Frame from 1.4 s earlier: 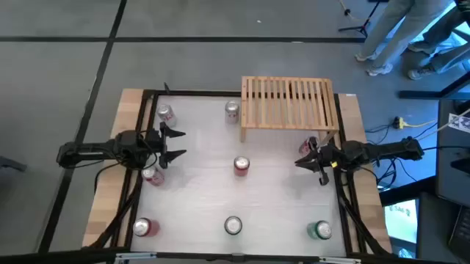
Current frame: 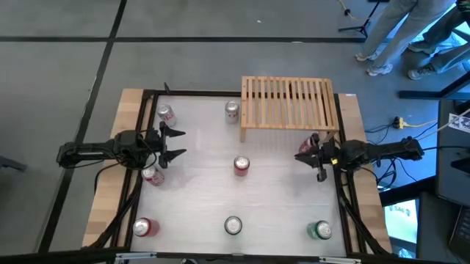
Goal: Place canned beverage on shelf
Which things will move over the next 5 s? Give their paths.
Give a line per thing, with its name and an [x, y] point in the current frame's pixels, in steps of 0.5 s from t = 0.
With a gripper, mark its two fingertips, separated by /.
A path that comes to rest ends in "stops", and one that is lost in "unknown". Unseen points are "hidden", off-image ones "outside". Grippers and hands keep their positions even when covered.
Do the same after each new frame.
red cola can: [308, 147] [308, 147] [308, 147] hidden hidden hidden hidden hidden hidden hidden [307, 114]
robot's left gripper: [186, 134]/[187, 150] [182, 126]/[185, 142] [184, 125]/[186, 142] [183, 124]/[186, 141] stops
robot's right gripper: [295, 159]/[294, 157] [299, 141]/[299, 140] [304, 142]/[304, 140] [309, 150]/[320, 142] [308, 146]/[325, 136] [305, 148]/[321, 139] [303, 148]/[319, 139] [302, 149]/[313, 141] [299, 153]/[309, 144] [296, 150]/[306, 140] [307, 111]/[319, 101]

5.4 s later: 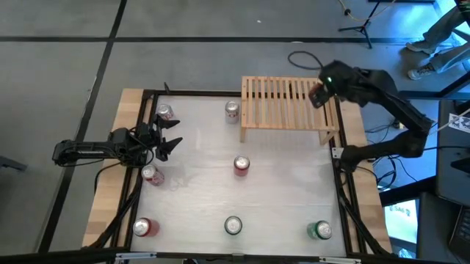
robot's left gripper: [180, 122]/[183, 138] [181, 122]/[183, 138] [181, 122]/[183, 138] [181, 122]/[183, 138] [181, 122]/[183, 138] [178, 120]/[181, 136] [181, 123]/[182, 139] [197, 129]/[198, 146] [214, 141]/[215, 157] [221, 146]/[222, 162] [223, 148]/[224, 164]
robot's right gripper: [318, 90]/[332, 82] [316, 82]/[330, 75] [321, 79]/[334, 72] [317, 82]/[330, 74] [318, 82]/[333, 72] [316, 75]/[331, 65] [286, 113]/[294, 96] [264, 155]/[265, 136] [253, 162]/[254, 143] [242, 170]/[242, 153] [239, 171]/[239, 154]

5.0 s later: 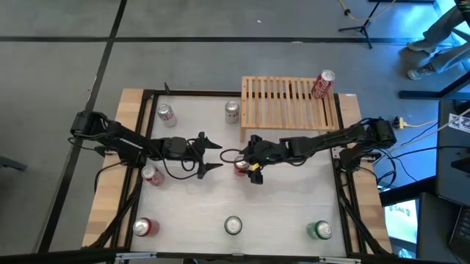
red soda can: [242, 166] [242, 166] [241, 166] [252, 152] [267, 135] [287, 106] [299, 89] [300, 87] stops
robot's right gripper: [239, 171]/[239, 154] [238, 172]/[239, 155] [239, 170]/[239, 157] [243, 169]/[243, 156] [259, 152]/[261, 137] [288, 100]/[295, 87] [297, 87]/[303, 75] [297, 85]/[302, 73] [298, 84]/[304, 72] stops

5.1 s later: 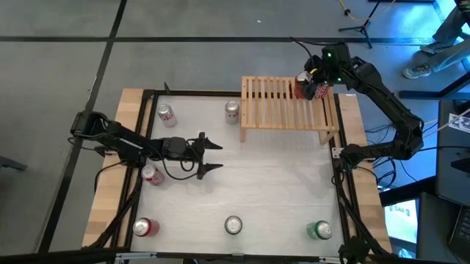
robot's left gripper: [223, 149]/[224, 165] [223, 149]/[224, 165] [224, 149]/[224, 165] [227, 158]/[226, 175] [221, 182]/[219, 200] [220, 205]/[217, 224] [226, 218]/[225, 237] [231, 212]/[232, 231] [233, 211]/[234, 230] stops
robot's right gripper: [298, 82]/[306, 71] [301, 82]/[310, 69] [300, 85]/[309, 71] [278, 129]/[278, 111] [266, 190]/[261, 171] [257, 220]/[252, 201] [247, 232]/[243, 213] [240, 231]/[238, 212] [235, 231]/[232, 211] [232, 227]/[229, 208] [227, 230]/[224, 211]

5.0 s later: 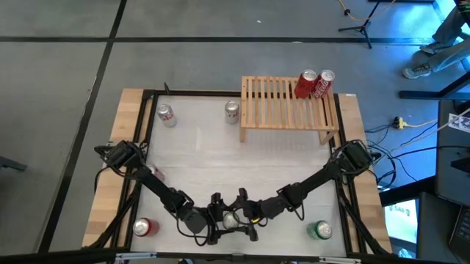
green soda can: [231, 221] [228, 226] [229, 230] [234, 219] [238, 213] [242, 210] [242, 210] [242, 210] [242, 209] [242, 208] [250, 194]
robot's left gripper: [236, 212]/[235, 231] [232, 219]/[230, 238] [225, 219]/[224, 238] [228, 208]/[229, 227] [229, 199]/[232, 217] [226, 197]/[230, 214] [224, 201]/[228, 219] stops
robot's right gripper: [227, 230]/[224, 211] [227, 230]/[223, 211] [238, 234]/[235, 215] [241, 229]/[242, 211] [244, 229]/[244, 212] [253, 225]/[253, 206] [240, 212]/[243, 193] [236, 215]/[237, 194] [237, 215]/[238, 195] [236, 217]/[238, 199] [239, 215]/[240, 199]

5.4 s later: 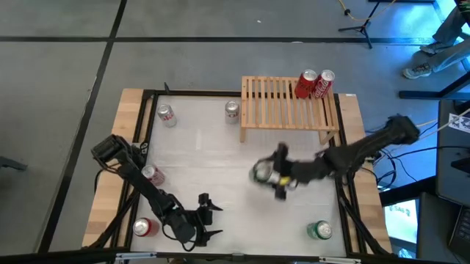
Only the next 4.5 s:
green soda can: [263, 173] [277, 114] [286, 91] [286, 88] [285, 88] [285, 90] stops
robot's left gripper: [224, 210]/[224, 230] [231, 205]/[228, 224] [236, 197]/[233, 215] [238, 193]/[235, 211] stops
robot's right gripper: [257, 179]/[259, 162] [272, 117]/[278, 102] [281, 92]/[289, 80] [279, 89]/[286, 77] [280, 89]/[287, 78] [280, 92]/[287, 81] [279, 92]/[286, 80] [280, 92]/[289, 78] [286, 90]/[295, 76] [286, 112]/[294, 96]

